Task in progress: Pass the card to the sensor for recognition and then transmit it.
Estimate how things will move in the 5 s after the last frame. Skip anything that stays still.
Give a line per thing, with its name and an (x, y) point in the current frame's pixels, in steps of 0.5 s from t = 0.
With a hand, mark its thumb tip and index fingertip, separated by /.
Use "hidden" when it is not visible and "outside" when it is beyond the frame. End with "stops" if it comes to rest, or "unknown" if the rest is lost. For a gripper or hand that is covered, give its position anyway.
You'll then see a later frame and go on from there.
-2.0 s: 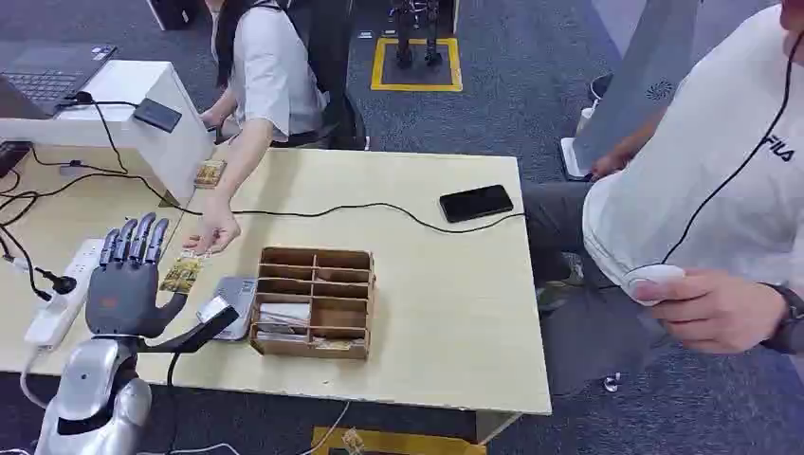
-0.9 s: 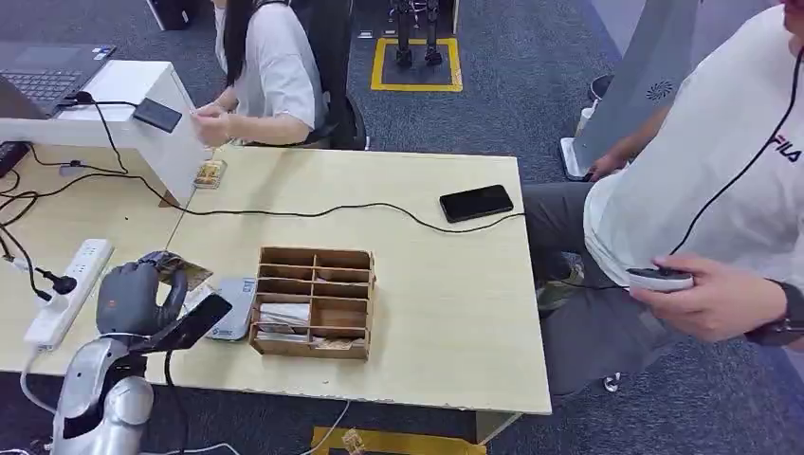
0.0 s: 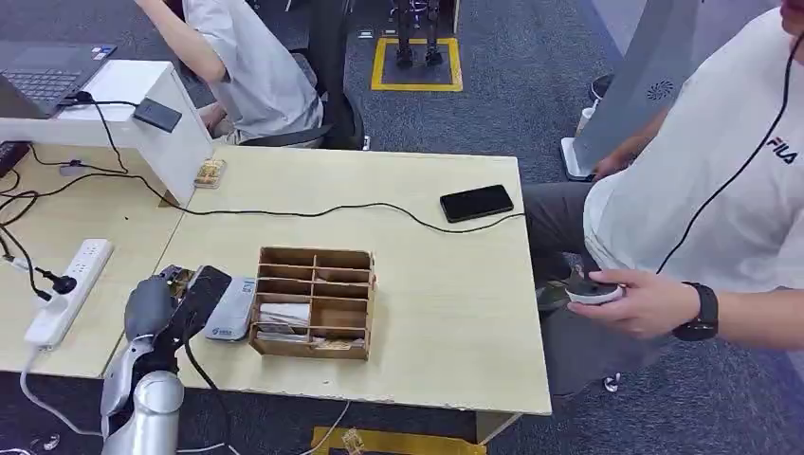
yellow printed card: (183, 280) (192, 283) (188, 284) (191, 291) (200, 298) (216, 302) (236, 302) (202, 245) (182, 204) (171, 175) (201, 151)
white VR controller: (603, 297) (579, 294) (568, 304) (561, 306) (556, 306) (563, 296) (587, 268) (578, 228) (551, 207) (544, 195) (623, 169)
grey robot hand: (181, 284)/(177, 270) (195, 288)/(197, 274) (188, 289)/(185, 274) (190, 295)/(186, 282) (197, 301)/(194, 288) (209, 305)/(205, 291) (222, 305)/(217, 293) (190, 252)/(186, 239) (175, 207)/(162, 196) (166, 177)/(148, 166) (174, 182)/(137, 130)
left person's left hand: outside outside (153, 5)/(143, 13) (188, 92)/(181, 98) (206, 122)/(200, 128) (207, 128)/(201, 134) outside outside (181, 134)/(201, 155) (191, 156)/(194, 170) (218, 143)/(214, 153)
left person's right hand: (205, 119)/(203, 128) outside (151, 10)/(143, 20) outside outside outside outside outside (112, 57)/(106, 57) (110, 55)/(102, 50) (112, 55)/(106, 45)
right person's left hand: (592, 275)/(569, 305) (565, 273)/(546, 302) (553, 288)/(538, 318) (547, 289)/(532, 319) (540, 289)/(527, 316) (551, 280)/(533, 305) (580, 250)/(549, 270) (568, 201)/(543, 221) (551, 180)/(516, 194) (549, 165)/(508, 178) (626, 141)/(586, 149)

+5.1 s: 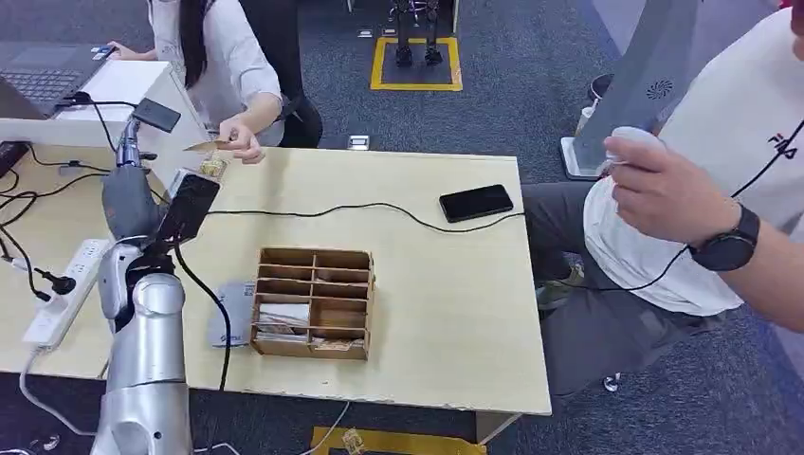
yellow printed card: (209, 146) (212, 166) stops
white VR controller: (642, 163) (693, 155) (708, 149) (723, 143) (716, 153) (695, 174) (699, 178) (701, 177) (690, 184) (681, 186) (677, 190)
yellow drink cup: hidden hidden hidden (152, 25) (153, 23) (154, 20) (150, 17) (146, 16) (142, 15) (142, 21) (78, 41)
grey robot hand: (176, 185)/(134, 122) (290, 259)/(281, 177) (291, 287)/(299, 212) (291, 314)/(316, 247) (286, 326)/(318, 264) (276, 327)/(311, 267) (250, 330)/(286, 269) (229, 350)/(269, 284) (221, 357)/(263, 294) (234, 363)/(279, 305) (237, 362)/(279, 304)
left person's left hand: (224, 138)/(220, 147) (211, 151)/(219, 160) (205, 137)/(208, 146) (200, 124)/(198, 132) (197, 118)/(193, 127) (197, 118)/(193, 127) outside outside outside outside outside
left person's right hand: (113, 55)/(107, 44) (112, 55)/(104, 45) (134, 39)/(120, 33) (157, 22)/(137, 20) (167, 13)/(144, 13) (169, 8)/(147, 8) (165, 9)/(143, 6) (160, 8)/(138, 5) (155, 5)/(132, 4) (155, 6)/(131, 9) (75, 40)/(73, 15)
right person's left hand: (644, 136)/(605, 142) (688, 131)/(660, 133) (704, 124)/(675, 125) (720, 118)/(690, 118) (712, 129)/(681, 132) (689, 151)/(657, 161) (693, 156)/(662, 166) (697, 156)/(667, 167) (685, 162)/(653, 176) (677, 166)/(644, 182) (672, 168)/(639, 185)

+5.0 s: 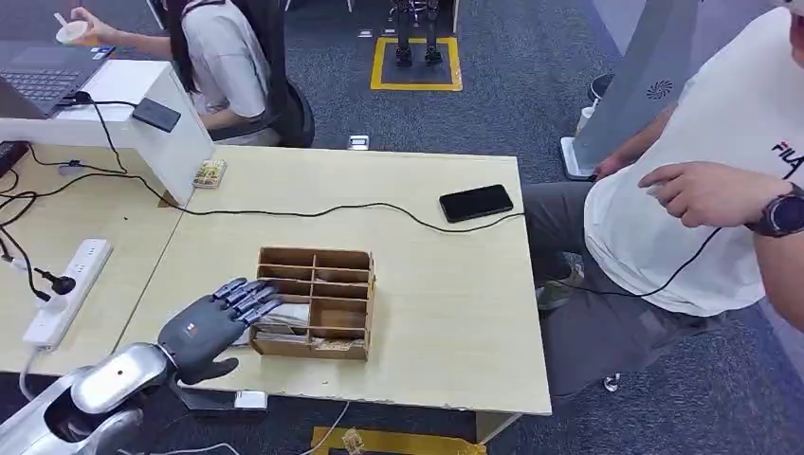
wooden desk organizer: (313, 303) (313, 303) (313, 303) (309, 306) (297, 316) (289, 326) stops
white VR controller: (677, 190) (668, 198) (665, 203) (669, 204) (671, 206) (673, 202) (676, 196) (685, 192) (701, 195) (697, 200) (693, 199)
grey robot hand: (237, 362)/(279, 304) (244, 370)/(284, 308) (244, 375)/(283, 310) (240, 367)/(267, 322) (238, 358)/(249, 342) (233, 366)/(247, 343) (237, 368)/(260, 332) (239, 370)/(271, 313) (234, 378)/(271, 314) (231, 376)/(265, 331) (229, 380)/(265, 329)
left person's left hand: outside outside outside outside outside outside (196, 64)/(190, 74) (259, 177)/(265, 186) (215, 268)/(271, 271) (249, 266)/(283, 273) (251, 266)/(284, 271)
left person's right hand: (75, 40)/(73, 15) outside outside outside outside outside (192, 82)/(187, 90) (197, 107)/(193, 114) outside outside outside
right person's left hand: (672, 168)/(639, 185) (664, 179)/(632, 195) (662, 184)/(631, 200) (666, 184)/(635, 199) (668, 186)/(637, 201) (671, 182)/(639, 196) (673, 175)/(642, 185) (683, 171)/(653, 181) (697, 172)/(668, 186) (695, 177)/(665, 194) (691, 177)/(661, 194)

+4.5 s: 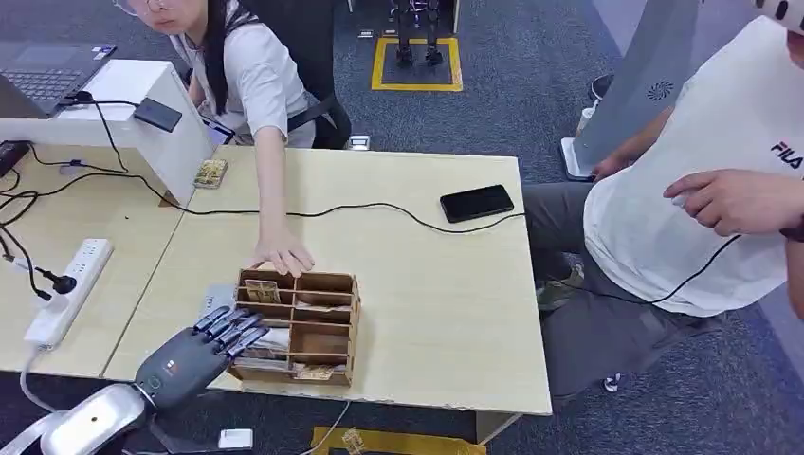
yellow printed card: (258, 358) (258, 358) (258, 358) (258, 358) (252, 363) (233, 363) (188, 356) (165, 312) (142, 269) (165, 237) (189, 205)
white VR controller: (697, 200) (693, 199) (690, 198) (686, 197) (691, 196) (715, 182) (760, 155) (739, 176) (719, 197) (704, 218) (705, 262)
grey robot hand: (231, 376)/(265, 331) (229, 380)/(265, 329) (228, 383)/(266, 328) (226, 387)/(266, 327) (230, 365)/(243, 354) (215, 360)/(227, 348) (176, 339)/(189, 332) (152, 300)/(164, 293) (128, 261)/(139, 254) (150, 240)/(160, 231) (168, 227)/(169, 204)
left person's left hand: (249, 266)/(283, 273) (251, 266)/(284, 271) (253, 265)/(285, 270) (255, 264)/(286, 269) (255, 264)/(288, 269) (255, 264)/(288, 270) (248, 258)/(282, 267) (217, 228)/(251, 252) (187, 199)/(221, 238) (185, 211)/(197, 232) (190, 213)/(185, 220)
right person's left hand: (695, 177)/(665, 194) (691, 177)/(661, 194) (688, 177)/(657, 195) (685, 177)/(653, 196) (689, 174)/(659, 194) (712, 158)/(681, 174) (755, 128)/(724, 143) (736, 150)/(702, 168) (717, 172)/(680, 192) (703, 192)/(662, 212) (698, 234)/(666, 260)

